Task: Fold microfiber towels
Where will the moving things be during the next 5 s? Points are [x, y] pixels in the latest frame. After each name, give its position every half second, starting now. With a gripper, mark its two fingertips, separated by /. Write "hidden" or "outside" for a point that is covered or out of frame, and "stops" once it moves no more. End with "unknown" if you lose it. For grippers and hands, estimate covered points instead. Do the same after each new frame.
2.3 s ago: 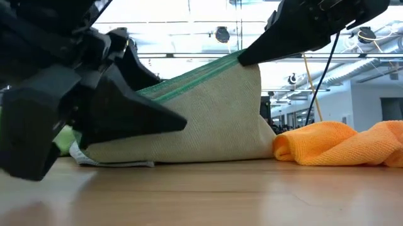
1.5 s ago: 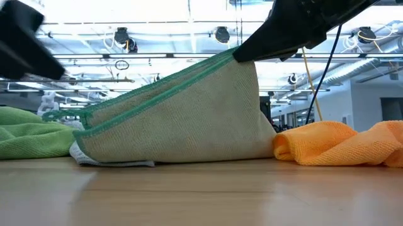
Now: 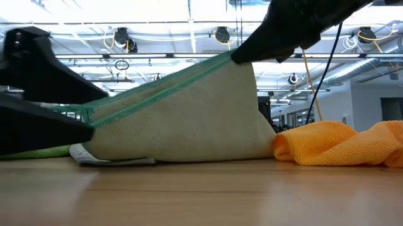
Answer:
pale green towel with green trim: [183, 118] [183, 119] [183, 112] [184, 93] [185, 74] [186, 71] [190, 92] [196, 114] [204, 74] [201, 83] [203, 106]
orange towel: [345, 145] [345, 145] [346, 145] [348, 144] [350, 144] [352, 143] [353, 143] [354, 143] [348, 142] [343, 146] [343, 146]
robot's left gripper: [111, 103]/[97, 137] [122, 121]/[114, 149] [122, 127]/[117, 147] [120, 126]/[119, 128] [108, 76]/[107, 76] outside [149, 48]/[149, 48] [153, 87]/[153, 88] [136, 7]/[135, 6] [138, 35]/[138, 35] [151, 83]/[151, 83]
robot's right gripper: [231, 60]/[231, 60] [229, 65]/[229, 65] [229, 71]/[229, 72] [233, 77]/[233, 77] [263, 51]/[263, 51] outside [256, 43]/[256, 44] [253, 57]/[253, 58] outside [270, 7]/[270, 8] [261, 69]/[261, 69]

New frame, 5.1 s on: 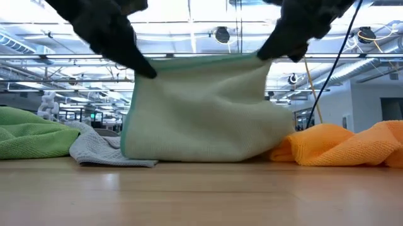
pale green towel with green trim: [203, 111] [208, 69] [209, 95] [209, 104] [208, 107] [210, 108] [217, 132] [213, 140] [212, 142] stops
robot's left gripper: [154, 75]/[154, 75] [133, 6]/[132, 6] [145, 57]/[144, 56] [154, 76]/[154, 76] [148, 71]/[147, 71] [149, 81]/[149, 81] [163, 127]/[163, 127] [166, 135]/[166, 135] [172, 137]/[173, 139] [166, 91]/[168, 91] [170, 113]/[171, 114]
robot's right gripper: [261, 55]/[261, 55] outside [277, 16]/[276, 17] [268, 57]/[268, 58] [278, 42]/[278, 43] [269, 54]/[269, 55] [260, 92]/[260, 92] [255, 108]/[257, 108] [236, 98]/[240, 101] [208, 113]/[211, 115] [211, 148]/[212, 148]

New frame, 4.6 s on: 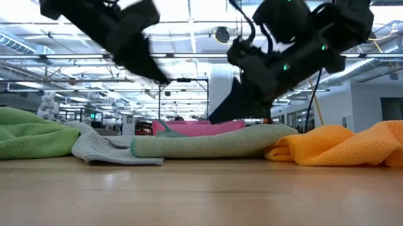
pale green towel with green trim: [213, 143] [216, 143] [223, 144] stops
robot's left gripper: [168, 85]/[170, 84] [168, 124]/[168, 126] [174, 136]/[174, 139] [168, 102]/[166, 102] [163, 100]/[159, 101] [146, 121]/[141, 123] [149, 117]/[143, 119] [155, 108]/[148, 111] [172, 84]/[164, 85] [184, 128]/[173, 143] [188, 146]/[180, 157]
robot's right gripper: [208, 122]/[210, 123] [214, 153]/[214, 153] [219, 150]/[219, 150] [212, 110]/[212, 110] [210, 114]/[210, 114] [228, 147]/[228, 147] [225, 120]/[225, 120] [248, 115]/[248, 115] [250, 116]/[250, 116] [255, 121]/[255, 121] [261, 124]/[260, 124]

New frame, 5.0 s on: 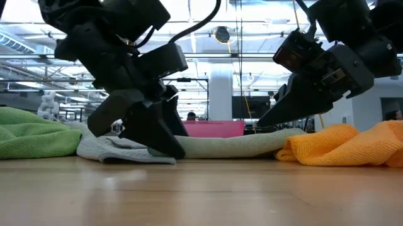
pale green towel with green trim: [223, 144] [225, 143] [225, 142] [226, 134] [226, 132] [224, 132] [223, 131] stops
gray towel: [118, 146] [124, 144] [127, 144] [129, 142] [130, 141] [130, 141] [129, 142] [127, 144] stops
robot's left gripper: [188, 146]/[180, 157] [187, 150]/[186, 152] [189, 150]/[189, 151] [192, 126]/[192, 126] [192, 126]/[192, 126] [192, 126]/[193, 126] [192, 124]/[192, 124] [191, 94]/[191, 93] [195, 103]/[199, 111] [192, 118]/[194, 126] [189, 126]/[189, 126]
robot's right gripper: [261, 124]/[260, 124] [261, 123]/[261, 124] [255, 123]/[254, 125] [255, 114]/[251, 116] [241, 111]/[239, 114] [249, 134]/[252, 133] [251, 133]/[251, 133] [249, 120]/[249, 120] [244, 120]/[245, 120] stops

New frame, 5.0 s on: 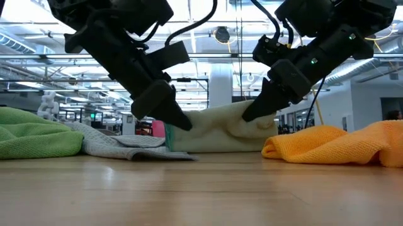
pale green towel with green trim: [222, 129] [225, 129] [227, 130] [228, 128] [228, 127] [227, 126] [223, 121] [209, 98] [207, 90] [213, 104] [223, 123]
robot's left gripper: [189, 126]/[189, 126] [192, 124]/[192, 125] [200, 119]/[200, 119] [198, 121]/[198, 122] [197, 116]/[197, 117] [197, 111]/[197, 111] [195, 101]/[195, 102] [186, 72]/[186, 72] [185, 66]/[185, 66] [178, 81]/[177, 81] [175, 124]/[175, 124]
robot's right gripper: [244, 119]/[244, 119] [254, 127]/[254, 127] [271, 140]/[266, 138] [266, 140]/[266, 140] [269, 124]/[267, 125] [261, 127]/[260, 128] [249, 119]/[249, 119] [229, 63]/[229, 63] [226, 59]/[226, 59] [242, 76]/[241, 77] [269, 106]/[269, 108]

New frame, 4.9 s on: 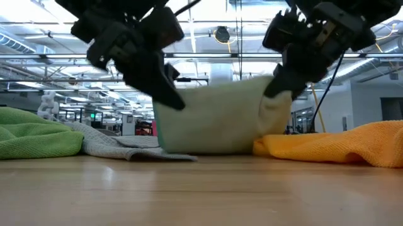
pale green towel with green trim: [221, 119] [232, 139] [231, 144] [231, 144] [231, 143] [223, 129] [207, 121] [205, 118] [207, 108] [201, 104] [191, 101]
gray towel: [127, 144] [124, 145] [123, 146] [123, 146] [123, 146] [122, 146] [122, 145] [121, 144] [121, 145] stops
robot's left gripper: [179, 111]/[178, 111] [157, 137]/[149, 136] [160, 116]/[144, 111] [162, 133]/[141, 150] [158, 147]/[151, 154] [149, 113]/[146, 114] [151, 112]/[148, 112] [140, 123]/[138, 123] [129, 89]/[128, 89] [111, 106]/[110, 106] [99, 106]/[98, 106]
robot's right gripper: [265, 97]/[264, 98] [298, 132]/[289, 146] [297, 91]/[286, 109] [309, 116]/[289, 120] [301, 163]/[289, 157] [286, 112]/[284, 113] [261, 102]/[260, 103] [250, 94]/[250, 96] [275, 59]/[274, 62] [266, 87]/[265, 90] [261, 79]/[260, 83]

